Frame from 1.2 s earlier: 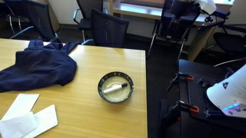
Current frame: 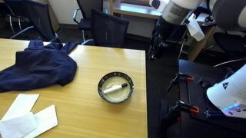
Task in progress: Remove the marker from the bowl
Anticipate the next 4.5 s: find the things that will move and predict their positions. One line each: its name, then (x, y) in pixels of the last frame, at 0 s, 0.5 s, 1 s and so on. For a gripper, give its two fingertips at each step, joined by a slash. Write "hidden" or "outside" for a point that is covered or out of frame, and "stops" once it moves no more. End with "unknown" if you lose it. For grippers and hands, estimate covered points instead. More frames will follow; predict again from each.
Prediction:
white marker with black cap: (115, 89) (115, 89) (115, 89) (115, 89) (116, 89) (115, 78) (119, 67) (127, 59) (128, 62) (128, 66)
gripper: (149, 46)/(150, 59) (131, 69)/(137, 84) (117, 77)/(122, 90) (116, 84)/(119, 93) (116, 87)/(117, 90) (114, 81)/(115, 83) (122, 60)/(122, 62) (128, 57)/(128, 60) (128, 55)/(128, 60) (129, 48)/(129, 59)

